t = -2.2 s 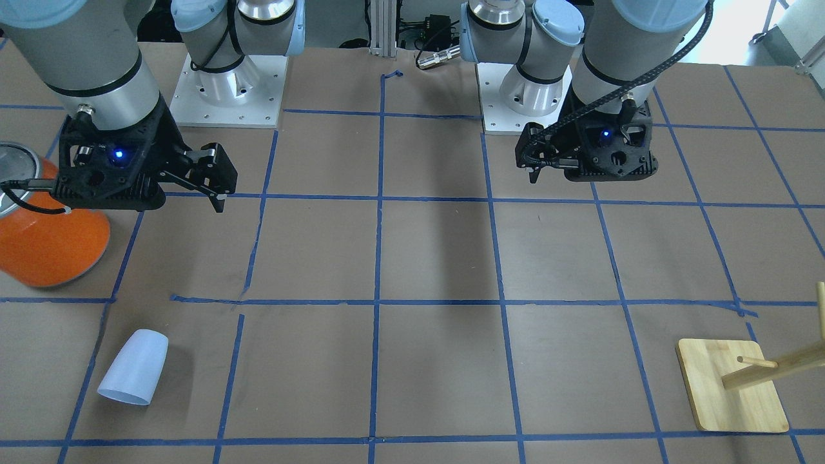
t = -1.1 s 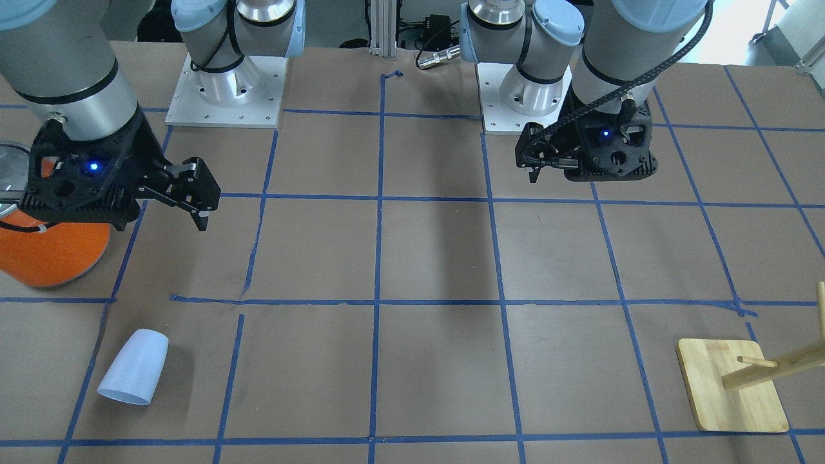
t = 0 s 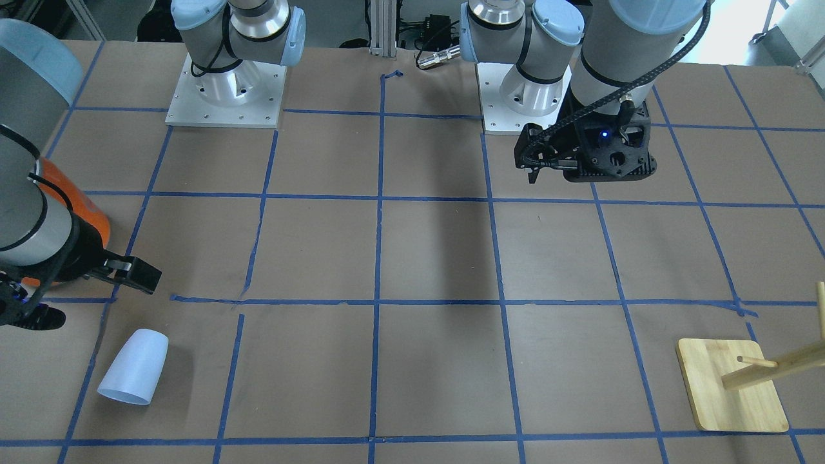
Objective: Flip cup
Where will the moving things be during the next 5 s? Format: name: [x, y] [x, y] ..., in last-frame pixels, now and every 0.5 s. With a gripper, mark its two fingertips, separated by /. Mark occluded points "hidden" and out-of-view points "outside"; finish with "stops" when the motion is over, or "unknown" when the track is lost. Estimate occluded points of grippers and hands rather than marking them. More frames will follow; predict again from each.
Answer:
light blue cup: [134, 367] [134, 367] [134, 367] [133, 367] [130, 367] [131, 372] [158, 375] [199, 376] [286, 365] [369, 338] [402, 331]
robot's right gripper: [150, 288]/[91, 274] [160, 337]/[107, 322] [169, 343]/[119, 328] [154, 358]/[107, 341] [153, 377]/[107, 361] [152, 383]/[110, 372] [154, 380]/[108, 375] [227, 363]/[175, 372] [309, 346]/[260, 369] [373, 320]/[346, 356] [430, 314]/[421, 348]

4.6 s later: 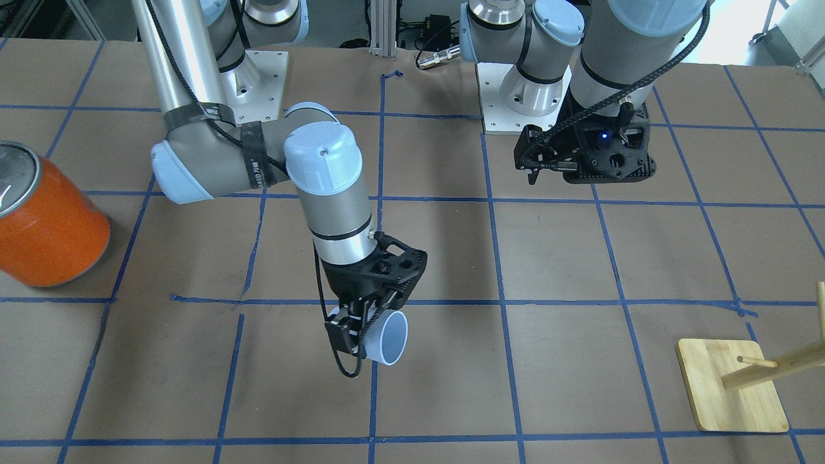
light blue cup: [380, 334] [406, 331] [424, 331] [427, 339] [430, 347] stops
robot's left gripper: [595, 180]/[533, 181] [595, 180]/[533, 181] [595, 180]/[533, 181] [595, 180]/[533, 181] [595, 180]/[533, 181] [595, 180]/[533, 181] [595, 180]/[533, 182] [594, 180]/[533, 181] [594, 180]/[533, 182] [591, 189]/[530, 190] [551, 261]/[495, 258]
robot's right gripper: [383, 318]/[360, 354] [433, 313]/[426, 347] [431, 315]/[428, 349] [433, 312]/[430, 348] [434, 310]/[429, 348] [427, 313]/[417, 353] [395, 319]/[366, 359] [318, 304]/[259, 336] [226, 256]/[151, 261] [223, 239]/[157, 232] [238, 233]/[177, 227]

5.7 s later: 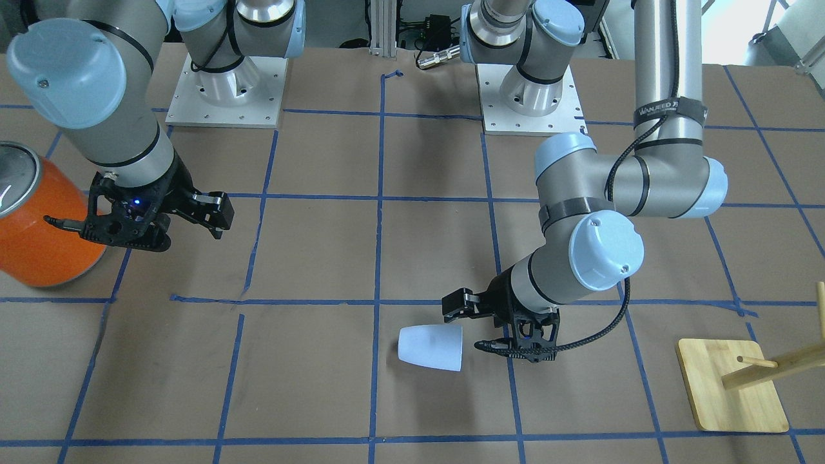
light blue cup: [431, 348] [431, 348] [437, 354] [447, 363] [498, 384] [538, 381] [567, 372] [586, 366] stops
robot's left gripper: [492, 325]/[445, 320] [460, 343]/[422, 337] [427, 346]/[404, 343] [415, 351]/[413, 351] [480, 386]/[477, 387] [567, 378]/[564, 377] [570, 369]/[567, 369] [585, 365]/[555, 363] [617, 330]/[555, 325] [622, 234]/[554, 228] [596, 175]/[534, 168]
robot's right gripper: [218, 233]/[170, 226] [222, 232]/[162, 224] [223, 230]/[164, 222] [219, 210]/[156, 201] [213, 185]/[148, 176] [203, 183]/[162, 177] [202, 188]/[152, 180] [208, 184]/[142, 175] stops

